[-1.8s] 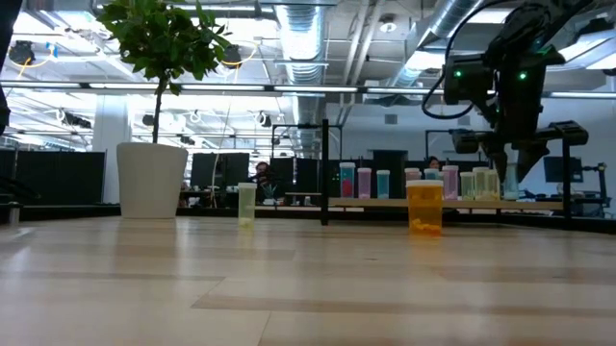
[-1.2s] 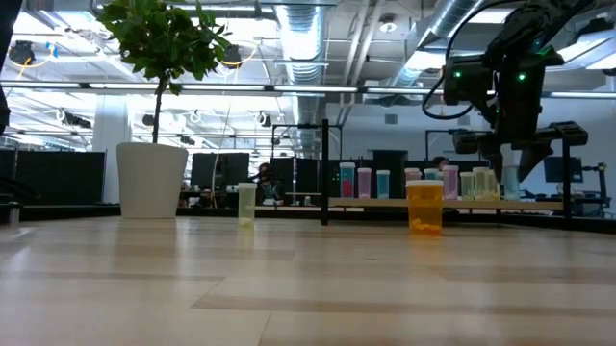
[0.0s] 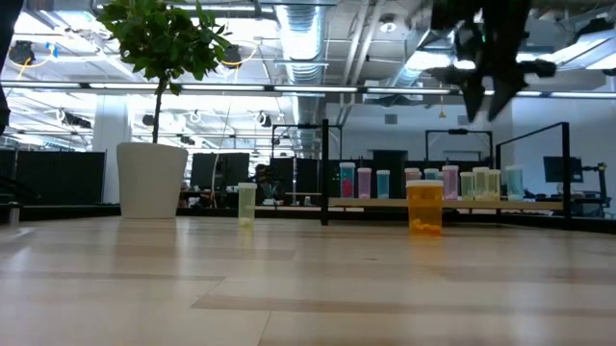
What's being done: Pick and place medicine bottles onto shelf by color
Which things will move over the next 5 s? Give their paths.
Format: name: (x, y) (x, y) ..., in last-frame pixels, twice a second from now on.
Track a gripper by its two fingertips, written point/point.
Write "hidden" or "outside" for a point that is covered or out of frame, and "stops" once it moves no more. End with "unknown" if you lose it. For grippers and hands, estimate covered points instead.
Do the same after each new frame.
robot's left gripper: (254, 1)/outside (227, 57)/(239, 49) (209, 9)/outside (240, 51)/(261, 43) (223, 136)/(227, 136) (214, 155)/(211, 158) (242, 124)/(243, 120) (237, 138)/(241, 132) (246, 180)/(248, 181) (241, 196)/(245, 199) (250, 198)/(252, 199)
robot's right gripper: (477, 126)/(497, 123) (425, 78)/(434, 80) (364, 39)/(362, 55) (378, 56)/(377, 72) (373, 54)/(375, 71) (372, 64)/(375, 79) stops

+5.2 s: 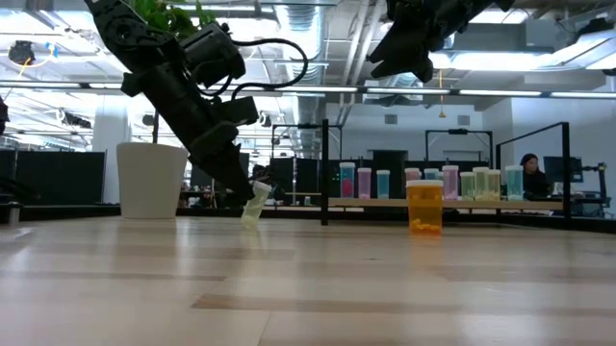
pale yellow medicine bottle: (255, 204) (243, 203) (244, 202) (258, 202) (291, 204) (323, 205) (336, 206) stops
robot's left gripper: (250, 199)/(251, 199) (248, 199)/(253, 199) (248, 198)/(253, 199) (259, 191)/(261, 191) (301, 192)/(305, 191) (337, 200)/(342, 200) (333, 201)/(341, 200) (319, 184)/(332, 181) (248, 141)/(258, 129) (240, 139)/(245, 127) (250, 129)/(260, 117)

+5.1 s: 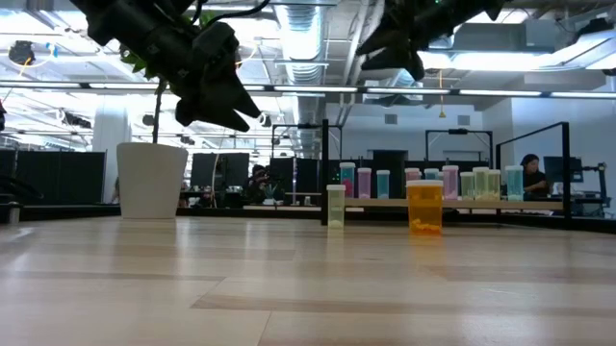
pale yellow medicine bottle: (336, 207) (336, 207) (336, 207) (336, 207) (336, 207) (336, 207) (337, 207) (340, 203) (345, 197) (366, 190) (387, 183)
robot's left gripper: (249, 130)/(258, 117) (243, 136)/(250, 126) (243, 136)/(250, 126) (234, 141)/(241, 130) (230, 148)/(240, 136) stops
robot's right gripper: (358, 58)/(363, 71) (350, 40)/(357, 59) (340, 53)/(348, 72) (323, 104)/(340, 127) (332, 147)/(352, 164) (327, 169)/(348, 180) (321, 188)/(344, 196) (328, 191)/(347, 197) (333, 186)/(345, 190) (374, 135)/(384, 140) (386, 166)/(396, 166)

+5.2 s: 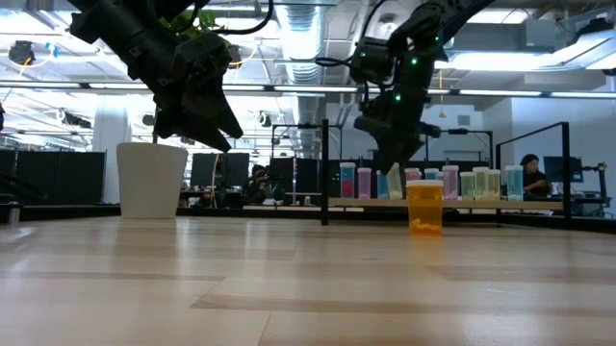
pale yellow medicine bottle: (394, 181) (391, 179) (386, 179) (383, 179) (380, 177) (377, 177) (373, 176) stops
robot's right gripper: (386, 176)/(396, 175) (385, 175)/(395, 174) (377, 171)/(388, 171) (374, 170)/(385, 170) (371, 169)/(382, 169) (370, 168)/(381, 168) (365, 168)/(376, 169) (362, 167)/(372, 167) stops

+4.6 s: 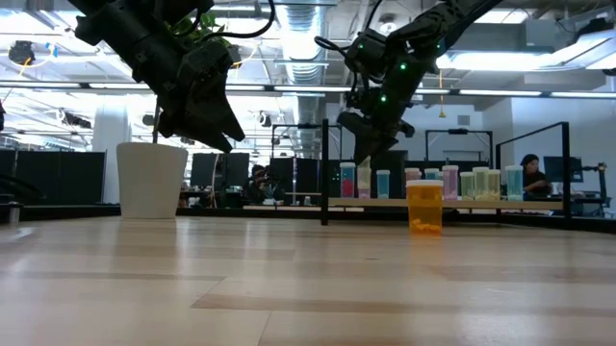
pale yellow medicine bottle: (364, 173) (371, 176) (372, 176) (372, 177) (375, 182) stops
robot's left gripper: (231, 151)/(242, 141) (231, 151)/(242, 141) (231, 151)/(242, 141) (231, 151)/(242, 141) (231, 151)/(242, 141) (231, 151)/(242, 141) (231, 151)/(242, 141) (231, 151)/(241, 141) (166, 117)/(166, 106) (148, 92)/(146, 67) (140, 144)/(145, 123)
robot's right gripper: (356, 164)/(365, 164) (361, 168)/(371, 168) (363, 169)/(374, 170) (364, 169)/(375, 170) (363, 170)/(377, 171) (375, 171)/(390, 171) (373, 166)/(389, 166) (396, 118)/(412, 124) (443, 107)/(454, 113) (455, 124)/(466, 128) (439, 119)/(451, 125)

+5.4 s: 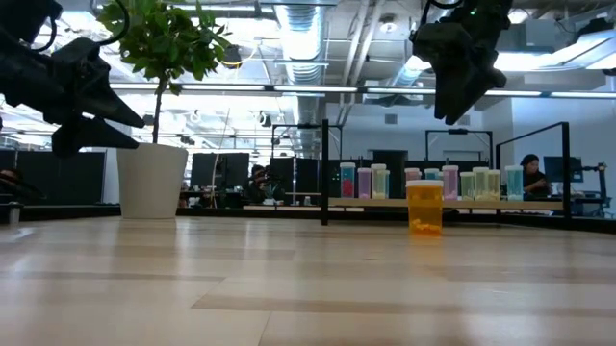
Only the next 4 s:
robot's right gripper: (438, 119)/(449, 124) (436, 118)/(447, 124) (375, 79)/(387, 94) (381, 83)/(392, 97) (379, 80)/(391, 94) (400, 126)/(424, 136) (410, 161)/(449, 170) (407, 179)/(460, 187) (407, 200)/(460, 205)

